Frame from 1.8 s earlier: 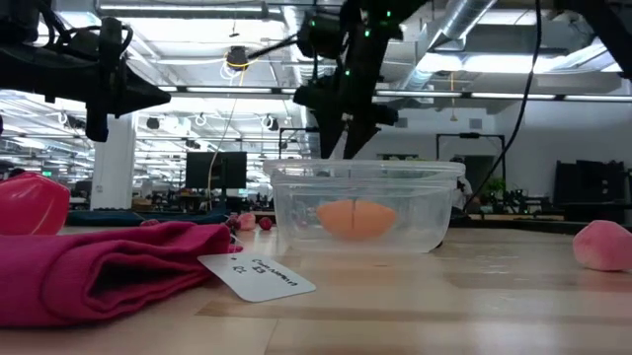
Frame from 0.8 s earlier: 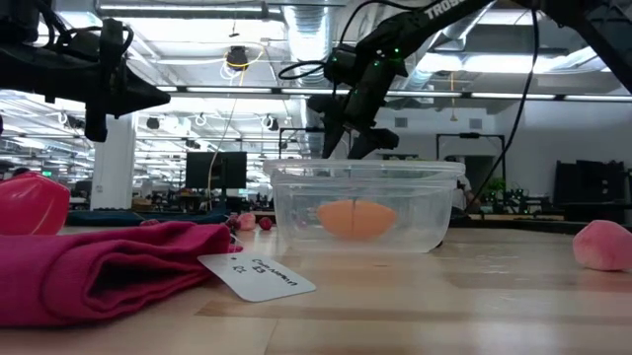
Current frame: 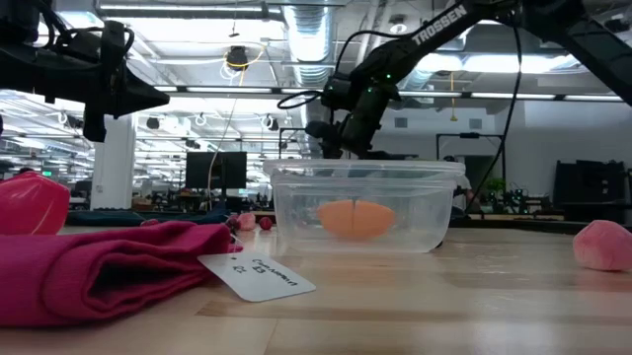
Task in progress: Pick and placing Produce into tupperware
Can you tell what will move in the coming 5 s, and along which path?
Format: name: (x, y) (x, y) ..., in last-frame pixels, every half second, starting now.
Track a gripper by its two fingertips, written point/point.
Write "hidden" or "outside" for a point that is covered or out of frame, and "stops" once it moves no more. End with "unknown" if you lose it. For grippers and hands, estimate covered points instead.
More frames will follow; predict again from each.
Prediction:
red strawberry: hidden hidden hidden hidden hidden hidden (333, 196) (344, 172) (353, 157) (361, 154) (374, 193)
robot's right gripper: (323, 183)/(344, 192) (322, 185)/(344, 193) (318, 187)/(341, 192) (320, 199)/(343, 205) (324, 205)/(341, 209) (335, 208)/(336, 208) (323, 177)/(324, 177) (336, 158)/(336, 158) (344, 136)/(344, 136) (345, 128)/(346, 128) (361, 159)/(363, 158)

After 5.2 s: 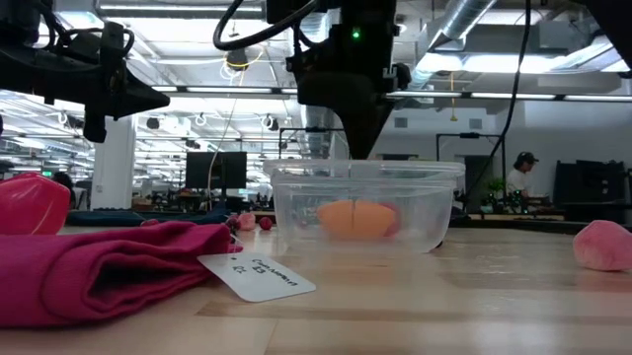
red strawberry: (383, 219) (390, 223) (393, 223) stops
robot's left gripper: (169, 101)/(169, 101) (169, 102)/(169, 102) (169, 104)/(169, 104) (174, 79)/(174, 79) (183, 60)/(183, 60) (225, 55)/(225, 55) (238, 68)/(238, 68) (238, 73)/(238, 73) (238, 73)/(238, 73) (238, 70)/(238, 70) (238, 75)/(238, 75)
robot's right gripper: (360, 161)/(365, 157) (364, 129)/(371, 125) outside outside outside outside outside outside/(556, 2) (537, 59)/(536, 65) (549, 73)/(546, 79) (577, 22)/(573, 29)

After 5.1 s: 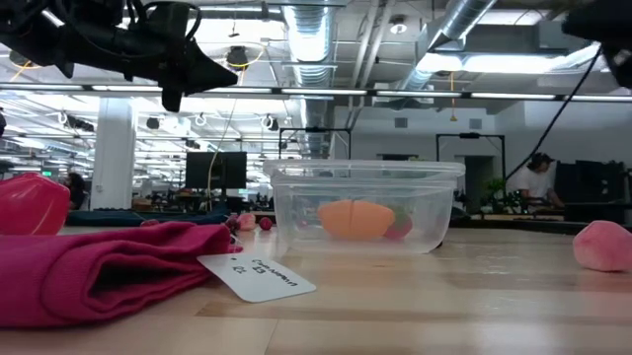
robot's left gripper: (238, 78)/(238, 78) (235, 94)/(235, 94) (233, 101)/(233, 101) (232, 104)/(232, 104) (234, 97)/(234, 97) (226, 104)/(226, 104) (214, 174)/(216, 173) (228, 156)/(228, 144) (233, 207)/(232, 206) (226, 231)/(223, 236) (233, 229)/(231, 234)
robot's right gripper: (568, 19)/(563, 27) (492, 29)/(486, 36) (479, 56)/(475, 60) (473, 80)/(471, 85) (480, 117)/(478, 121) (480, 119)/(478, 123) (480, 120)/(479, 124) (480, 120)/(479, 124) (481, 122)/(479, 126) (482, 126)/(481, 129) (483, 127)/(481, 130)

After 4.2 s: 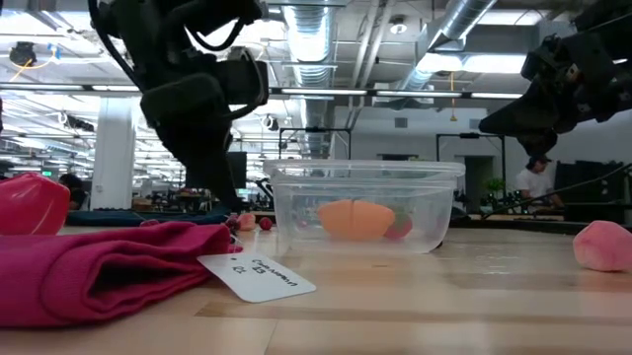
dark blueberry: (228, 240) (228, 240) (228, 240) (228, 240) (228, 240) hidden (277, 152) (308, 171) (298, 233) stops
robot's left gripper: (236, 204)/(236, 205) (231, 230)/(229, 235) (230, 237)/(228, 243) (232, 239)/(230, 244) (230, 242)/(229, 243) (215, 220)/(213, 221) (268, 147)/(268, 148) (313, 141)/(314, 140) (304, 150)/(305, 149) (258, 140)/(258, 141) (183, 80)/(182, 80)
robot's right gripper: (482, 124)/(480, 128) (482, 126)/(481, 130) (483, 127)/(481, 130) (484, 130)/(482, 134) (484, 130)/(482, 134) (484, 131)/(483, 135) (484, 131)/(483, 135) (484, 131)/(483, 135) (484, 131)/(483, 135) (484, 132)/(483, 135) (486, 136)/(485, 140)

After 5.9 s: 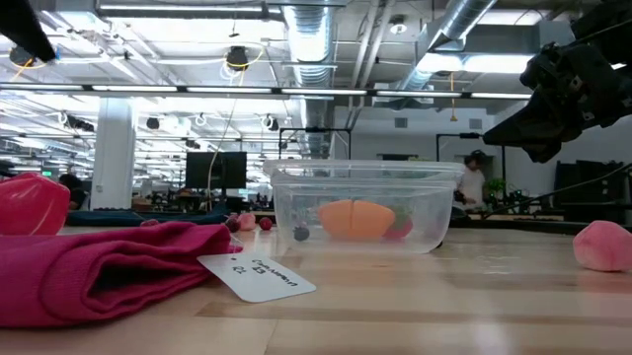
robot's left gripper: (59, 65)/(58, 65) (65, 123)/(65, 123) (46, 136)/(46, 136) (56, 133)/(57, 133) (4, 143)/(41, 138) outside/(54, 166) outside/(62, 182) outside/(66, 198) (5, 217)/(73, 215) outside/(73, 218) outside/(71, 218)

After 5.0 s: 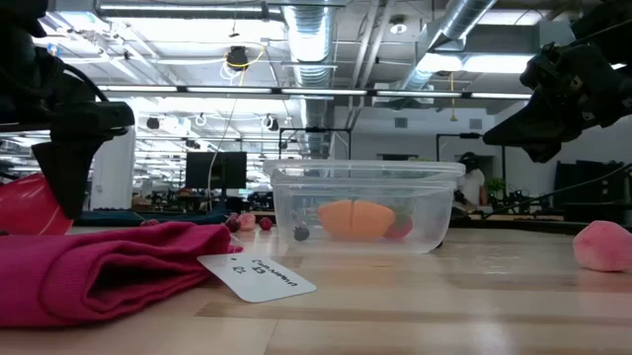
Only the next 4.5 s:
large red toy fruit: (33, 208) (32, 207) (76, 180) (120, 152) (190, 125) (271, 118) (308, 136) (318, 164) (327, 192) (334, 209)
robot's left gripper: outside/(71, 218) (3, 222)/(69, 218) (13, 221)/(69, 217) (81, 183)/(126, 170) (185, 147)/(223, 124) (275, 138)/(307, 107) (310, 167)/(344, 136) (315, 163)/(350, 136) (296, 168)/(345, 140) (228, 153)/(276, 148)
robot's right gripper: (486, 136)/(485, 140) (486, 136)/(485, 140) (486, 136)/(485, 140) (486, 136)/(485, 140) (486, 136)/(485, 140) (486, 136)/(485, 140) (489, 143)/(487, 146) (492, 150)/(491, 153) stops

